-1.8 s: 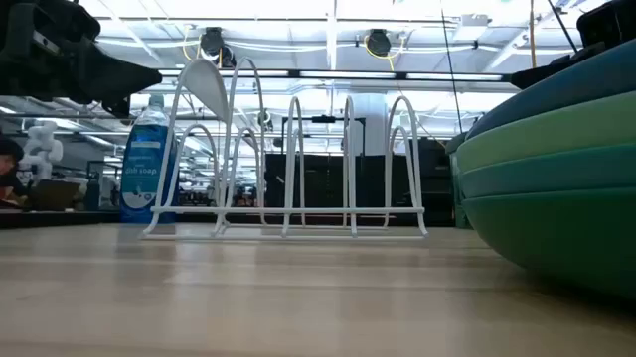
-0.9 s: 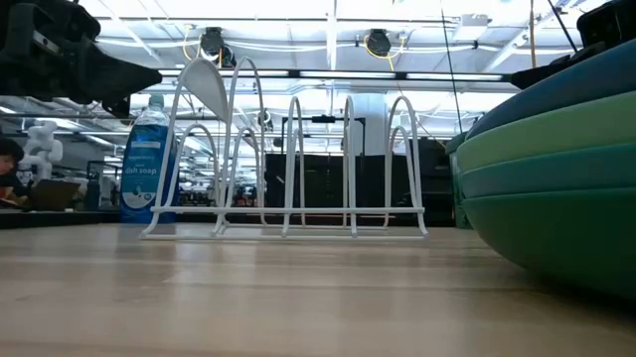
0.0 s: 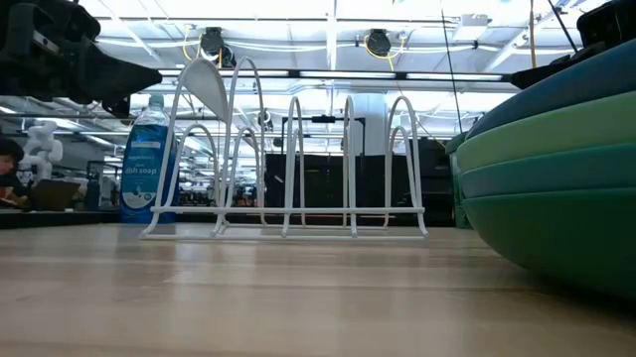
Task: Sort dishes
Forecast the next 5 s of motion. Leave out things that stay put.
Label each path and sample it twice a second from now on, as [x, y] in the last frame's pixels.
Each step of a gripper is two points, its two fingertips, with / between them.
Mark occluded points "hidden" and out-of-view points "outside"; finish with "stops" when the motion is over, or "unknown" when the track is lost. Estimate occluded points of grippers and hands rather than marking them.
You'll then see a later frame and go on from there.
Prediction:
dark blue plate: [581, 104] [581, 104] [581, 104] [581, 104] [581, 104] [581, 104] [581, 104] [575, 107] [564, 112] [554, 116] [534, 68]
light green plate: [576, 144] [576, 144] [576, 144] [576, 144] [576, 144] [576, 144] [576, 144] [569, 146] [556, 149] [544, 152] [542, 153]
teal plate: [576, 184] [576, 184] [576, 184] [576, 184] [576, 184] [576, 184] [576, 184] [569, 185] [556, 187] [544, 188] [542, 188]
dark green plate: [576, 236] [576, 236] [576, 236] [576, 236] [576, 236] [576, 236] [576, 236] [569, 236] [556, 235] [544, 235] [542, 235]
robot's left gripper: [161, 80]/[161, 80] outside outside outside outside [527, 75]/[500, 93] [531, 78]/[490, 95] [544, 121]/[503, 150] [546, 165]/[526, 182] [537, 139]/[536, 140] outside

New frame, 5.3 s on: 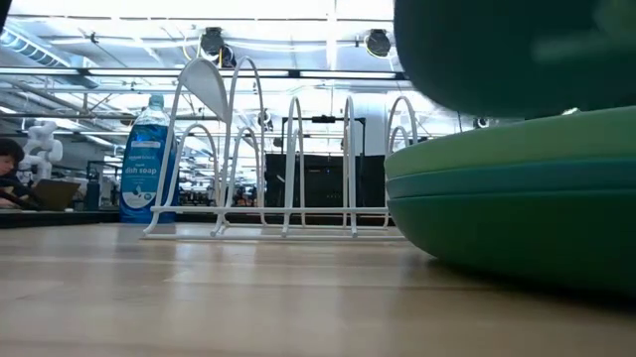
dark blue plate: [527, 40] [450, 4] [402, 8] [392, 10] [369, 9] [342, 4] [327, 2] [320, 4] [315, 5] hidden hidden
robot's right gripper: [512, 79]/[511, 79] [512, 59]/[511, 60] [512, 59]/[511, 60] [512, 71]/[511, 72] [512, 72]/[511, 73] [512, 76]/[511, 76] [514, 35]/[513, 36] outside outside outside outside

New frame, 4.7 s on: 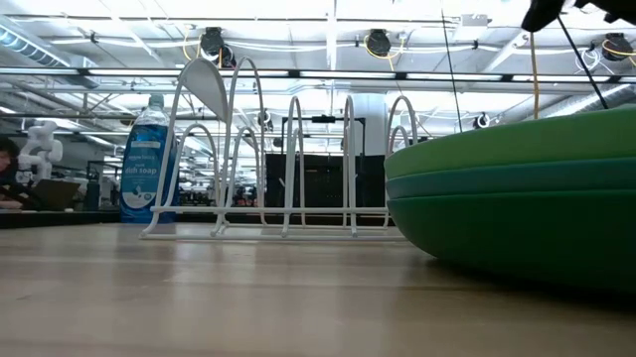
dark blue plate: hidden hidden [241, 1] [235, 6] [231, 9] hidden hidden [270, 4] [270, 6] [271, 9] [290, 9]

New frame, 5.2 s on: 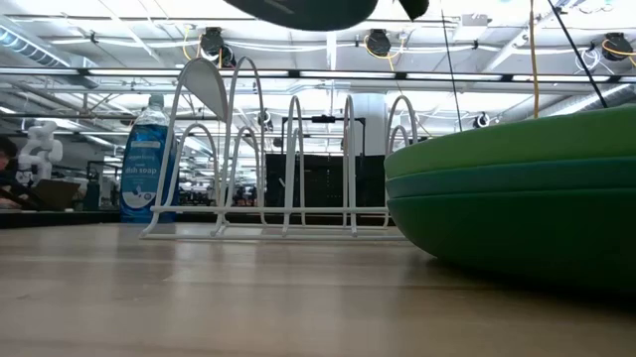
dark blue plate: [302, 8] [330, 10] [343, 5] [346, 4] [343, 4] [335, 4] [331, 4] [327, 4] hidden hidden hidden

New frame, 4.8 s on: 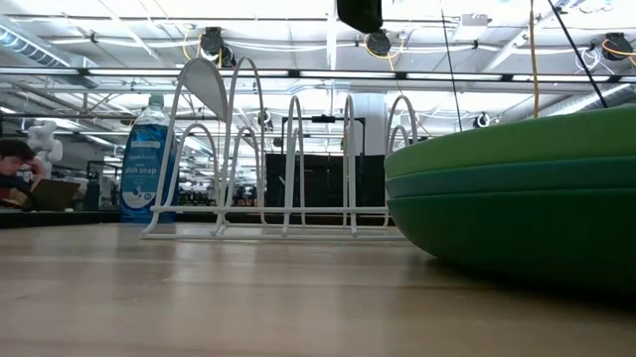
dark blue plate: hidden [275, 2] [271, 6] [271, 10] hidden hidden hidden hidden [295, 2] [251, 6] [248, 8]

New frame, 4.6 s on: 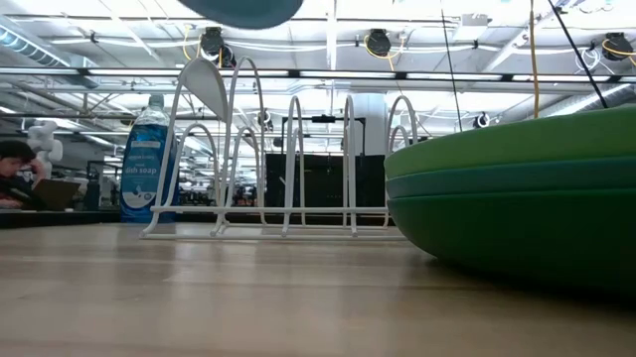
dark blue plate: [241, 7] [249, 8] [257, 10] [264, 11] [262, 11] [259, 11] [251, 10] [248, 8] [255, 9] [269, 16] [282, 26]

